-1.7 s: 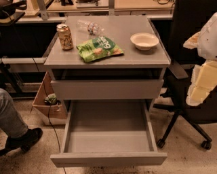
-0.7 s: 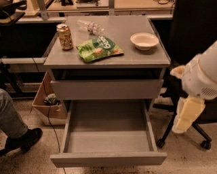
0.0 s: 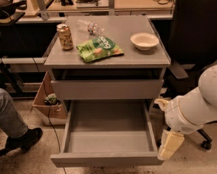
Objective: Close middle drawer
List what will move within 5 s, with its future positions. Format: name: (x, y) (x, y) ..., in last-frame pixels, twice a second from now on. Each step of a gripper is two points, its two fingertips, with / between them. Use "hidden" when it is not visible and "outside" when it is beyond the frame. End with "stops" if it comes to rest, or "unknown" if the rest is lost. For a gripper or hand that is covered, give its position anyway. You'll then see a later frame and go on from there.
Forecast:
gray middle drawer: (108, 135) (108, 135) (108, 135) (108, 135) (108, 135) (108, 135) (108, 135) (108, 135) (108, 131) (108, 127) (108, 125)
robot gripper: (155, 101)/(161, 158) (151, 105)/(157, 161) (144, 116)/(150, 168) (140, 128)/(146, 173) (135, 134)/(140, 173) (124, 133)/(125, 172) (120, 131)/(119, 169) (117, 130)/(116, 164) (115, 132)/(114, 155) (113, 135)/(112, 146) (113, 129)/(112, 146)

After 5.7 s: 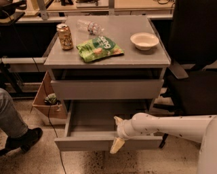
gray middle drawer: (108, 124) (108, 124) (108, 124) (108, 124) (108, 124) (108, 124) (108, 124) (108, 122) (108, 120) (108, 118) (108, 117)
robot gripper: (114, 117)/(112, 152) (115, 126)/(114, 149) (116, 135)/(115, 146) (116, 142)/(116, 145) (116, 143)/(116, 146) (113, 144)/(112, 147) (110, 144)/(109, 146) (107, 142)/(106, 145) (105, 140)/(104, 142) (102, 136)/(102, 139) (99, 132)/(98, 134)

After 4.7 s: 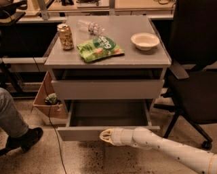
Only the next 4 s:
gray middle drawer: (108, 118) (108, 116) (108, 115) (108, 113) (108, 109) (108, 108) stops
robot gripper: (100, 135)/(100, 137) (98, 130)/(97, 133) (96, 127)/(95, 130) (93, 124)/(92, 127) (90, 119)/(90, 121) (89, 116)/(89, 118) (89, 115)/(88, 117) (94, 117)/(94, 119) (102, 122)/(102, 124)

